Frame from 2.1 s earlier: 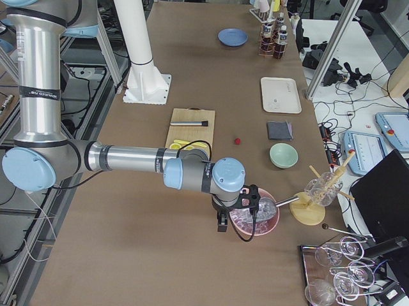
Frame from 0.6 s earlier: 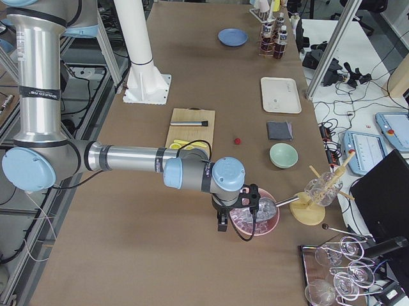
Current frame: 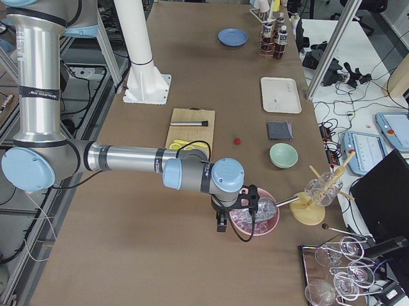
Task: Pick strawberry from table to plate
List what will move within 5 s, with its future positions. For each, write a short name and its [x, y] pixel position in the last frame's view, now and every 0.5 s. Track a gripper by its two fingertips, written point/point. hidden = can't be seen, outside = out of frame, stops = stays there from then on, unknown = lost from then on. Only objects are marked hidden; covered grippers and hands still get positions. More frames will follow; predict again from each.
robot's left gripper: outside outside outside outside/[239, 0] [242, 10]/[240, 14] [238, 20]/[237, 25] [236, 24]/[234, 28] [235, 26]/[234, 29] [234, 29]/[233, 31] [233, 31]/[233, 32] [236, 32]/[236, 32]
robot's right gripper: [222, 201]/[221, 225] [231, 192]/[234, 216] [237, 170]/[243, 189] [237, 147]/[242, 163] [236, 136]/[240, 151] [236, 132]/[240, 146] [236, 129]/[240, 143] stops

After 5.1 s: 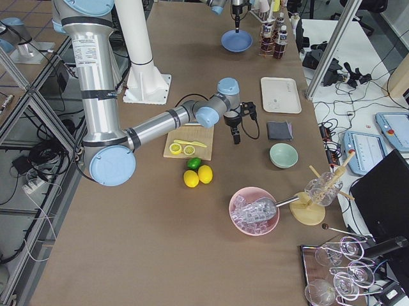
red strawberry: [237, 141] [237, 141] [237, 141] [237, 141] [237, 141] [237, 141] [237, 141] [237, 140] [238, 127] [235, 115] [227, 105]
blue plate: [236, 41] [240, 56] [234, 70] [222, 85] [218, 89] stops
robot's left gripper: [236, 33]/[236, 33] [239, 46]/[239, 46] [234, 66]/[234, 66] [220, 75]/[220, 76] [216, 76]/[216, 77] [215, 72]/[216, 76] [216, 72]/[217, 76] [222, 63]/[223, 67] [238, 32]/[238, 36] [245, 3]/[243, 9] outside
robot's right gripper: [233, 129]/[237, 143] [232, 127]/[235, 141] [232, 130]/[235, 143] [229, 131]/[230, 144] [230, 133]/[231, 144] [237, 132]/[239, 143] [237, 136]/[238, 146] [237, 138]/[238, 143] [239, 128]/[239, 132] [236, 109]/[236, 113] [224, 90]/[223, 93]

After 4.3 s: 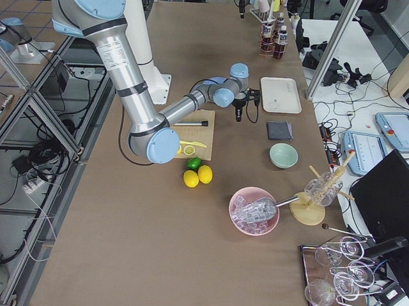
red strawberry: [238, 119] [230, 109] [222, 99] [214, 89] [216, 89] [218, 89] [220, 90] [220, 90] hidden hidden hidden
robot's left gripper: [243, 14]/[242, 19] outside outside outside outside outside outside outside outside stops
robot's right gripper: [239, 117]/[238, 122] [230, 95]/[229, 99] [216, 87]/[215, 91] [214, 87]/[213, 90] [220, 88]/[219, 91] [221, 88]/[220, 92] [222, 85]/[220, 93] [233, 83]/[232, 94] [243, 96]/[244, 108] [248, 132]/[253, 147] [239, 171]/[247, 189]

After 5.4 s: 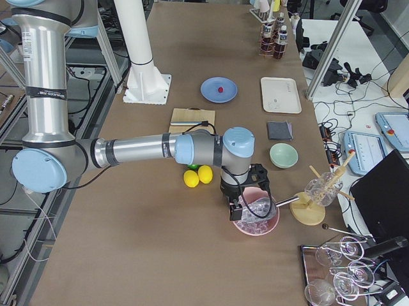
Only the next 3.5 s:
robot's right gripper: [227, 196]/[233, 218] [221, 206]/[226, 229] [225, 202]/[230, 225] [224, 202]/[228, 225] [222, 202]/[226, 225] [221, 204]/[224, 227] [217, 204]/[220, 228] [217, 204]/[219, 227]

